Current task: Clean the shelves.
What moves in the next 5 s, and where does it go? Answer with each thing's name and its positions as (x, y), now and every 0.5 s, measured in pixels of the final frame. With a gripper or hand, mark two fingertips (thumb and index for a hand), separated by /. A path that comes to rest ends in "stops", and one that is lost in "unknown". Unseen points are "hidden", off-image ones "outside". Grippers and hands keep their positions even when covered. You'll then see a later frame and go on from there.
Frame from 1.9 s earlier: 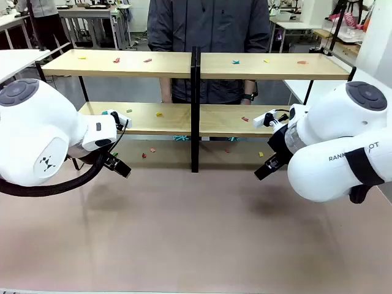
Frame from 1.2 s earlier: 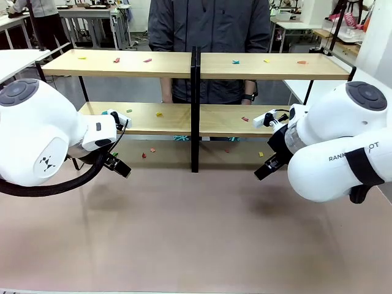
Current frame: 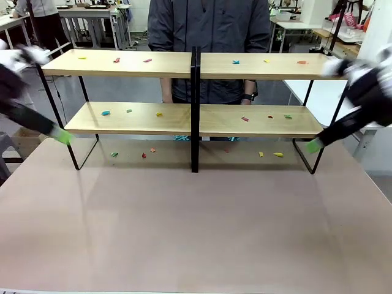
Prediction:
teal microfiber duster: (233, 138) (233, 138) (224, 132) (221, 77) (218, 22) (233, 12) (244, 1) (245, 1) (252, 3) (259, 12) (260, 16)
left gripper: (70, 140)/(69, 137) outside outside outside (2, 79)/(1, 75) (22, 64)/(22, 60) (9, 51)/(9, 47) (10, 47)/(10, 43) stops
hand on the right: (238, 123)/(241, 130) (237, 122)/(241, 130) (229, 113)/(232, 121) (229, 73)/(228, 83) (229, 33)/(224, 45) (230, 0)/(222, 5) outside outside (250, 6)/(242, 6) (253, 20)/(241, 22) (254, 26)/(241, 28)

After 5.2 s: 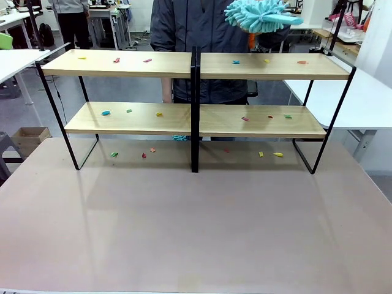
right gripper: outside outside outside outside outside (367, 17)/(368, 25) (324, 8)/(325, 34) (282, 0)/(282, 42) (272, 0)/(273, 37) (268, 3)/(269, 29) (267, 8)/(268, 21)

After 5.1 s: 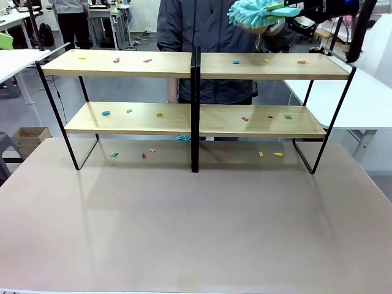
teal microfiber duster: (261, 12) (298, 1) (364, 0) hidden hidden hidden hidden hidden (349, 147) (321, 184) (252, 189)
teal microfiber duster: (184, 137) (189, 137) (192, 136) hidden (190, 135) (205, 123) (217, 111) (206, 104) (198, 71) (209, 19) (210, 32)
right gripper: (267, 9)/(268, 19) (293, 0)/(294, 5) outside outside outside outside outside outside outside outside (296, 202)/(300, 200)
hand on the left: (178, 124)/(174, 131) (185, 124)/(181, 131) (187, 127)/(183, 134) (185, 133)/(181, 139) (184, 133)/(179, 139) (198, 116)/(193, 122) (209, 93)/(206, 101) (199, 73)/(197, 82) (186, 42)/(183, 49) (194, 6)/(190, 17) (209, 9)/(204, 22)
hand on the right: (253, 23)/(239, 24) (245, 91)/(242, 98) (258, 128)/(262, 135) (250, 137)/(255, 141) (246, 138)/(252, 141) (237, 119)/(238, 125) (222, 101)/(219, 110) (226, 105)/(225, 115) (251, 114)/(253, 123) (255, 122)/(257, 130) (252, 122)/(255, 130)

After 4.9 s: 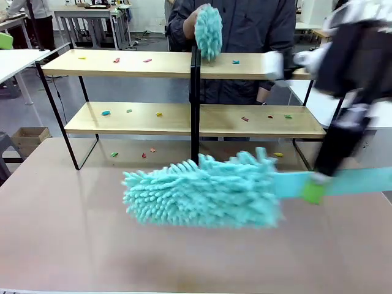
teal microfiber duster: (263, 189) (207, 188) (190, 158) (181, 132) (189, 132) hidden (150, 134) (134, 129) (120, 120) (107, 114) (72, 110)
teal microfiber duster: (208, 29) (221, 40) (242, 41) hidden hidden (316, 43) (297, 38) (281, 33) hidden hidden hidden
blue paper scrap: (236, 62) (236, 62) hidden hidden hidden hidden (315, 156) stops
blue paper scrap: (105, 113) (105, 113) (105, 113) (105, 113) (105, 113) (105, 113) (105, 113) (105, 113) hidden hidden (61, 140)
right gripper: (310, 202)/(314, 199) (239, 205)/(244, 204) (214, 179)/(219, 177) (194, 157)/(198, 156) (190, 157)/(194, 155) (169, 160)/(174, 158) (150, 162)/(154, 160) (136, 157)/(140, 155) (122, 147)/(127, 145) (110, 142)/(114, 140) (86, 132)/(90, 130)
hand on the left: (205, 7)/(200, 21) (226, 17)/(221, 26) (239, 19)/(235, 29) outside outside outside (274, 31)/(270, 41) (257, 39)/(250, 47) outside (189, 132)/(186, 138) (186, 132)/(182, 138)
hand on the right: (252, 122)/(255, 130) outside outside outside outside outside outside outside outside (254, 137)/(259, 140) (255, 137)/(260, 140)

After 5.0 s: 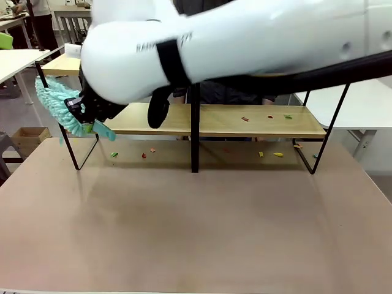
teal microfiber duster: (72, 110) (106, 111) (151, 122) (247, 145) (341, 164) (365, 168) (355, 164) (207, 144) (176, 140) (139, 124) (133, 122)
teal microfiber duster: hidden hidden (211, 113) (219, 57) (197, 22) (160, 29) (129, 36) (91, 32) (79, 32) (88, 24) (99, 1)
yellow paper scrap: hidden (82, 58) (82, 58) (82, 58) (82, 58) (82, 58) (82, 58) hidden hidden (89, 146) (89, 146)
red paper scrap: hidden (116, 60) (116, 60) (116, 60) (116, 60) (113, 60) (108, 61) hidden (90, 108) stops
pink paper scrap: hidden hidden (148, 61) (148, 61) (148, 61) hidden hidden hidden hidden (91, 157) (91, 157)
blue paper scrap: (61, 140) (67, 163) (69, 173) stops
green paper scrap: hidden (75, 115) (75, 115) (75, 115) (75, 115) (75, 115) (75, 115) (75, 115) hidden (83, 150) (83, 150)
right gripper: (86, 132)/(90, 130) (121, 133)/(125, 131) (171, 144)/(175, 142) (287, 170)/(292, 169) outside outside outside (202, 167)/(206, 166) (202, 165)/(206, 164) (159, 147)/(163, 145) (147, 143)/(151, 141)
hand on the left: (186, 132)/(182, 138) (188, 131)/(185, 137) (193, 104)/(189, 111) (198, 43)/(193, 50) (186, 7)/(177, 16) (166, 9)/(155, 12) (149, 20)/(137, 12) (121, 18)/(111, 11) (111, 21)/(102, 13) (119, 17)/(110, 11) (121, 8)/(113, 4)
hand on the right: (255, 137)/(260, 140) (256, 133)/(260, 138) (262, 127)/(265, 134) (268, 124)/(271, 131) (269, 124)/(273, 131) (268, 124)/(272, 131) (265, 124)/(269, 131) outside outside outside outside

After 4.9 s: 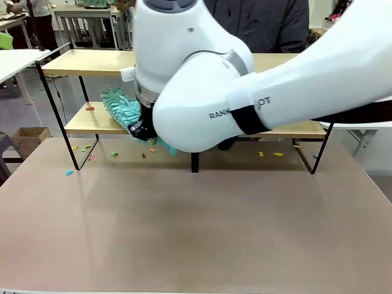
teal microfiber duster: (136, 123) (121, 119) (109, 115) (91, 110) (72, 105) (138, 131) (208, 158) (287, 182) (341, 178) (383, 116) (389, 95)
teal microfiber duster: (99, 1) hidden (192, 132) hidden hidden hidden hidden (209, 120) (216, 94) (224, 97) (261, 98)
red paper scrap: (90, 108) (90, 108) hidden hidden (64, 161) stops
right gripper: (151, 144)/(155, 142) (131, 139)/(136, 138) (115, 135)/(119, 134) (107, 132)/(111, 130) (98, 129)/(102, 127) (164, 152)/(168, 151) (235, 178)/(240, 177) (310, 205)/(315, 206) outside outside outside
hand on the left: (121, 8)/(113, 4) outside outside outside (188, 132)/(184, 138) (190, 125)/(186, 132) (193, 115)/(188, 122) (201, 92)/(195, 97) (214, 59)/(207, 65) (228, 59)/(221, 64) (252, 72)/(248, 83)
hand on the right: outside outside outside outside (260, 134)/(265, 140) outside outside (272, 121)/(276, 129) (273, 120)/(277, 128) stops

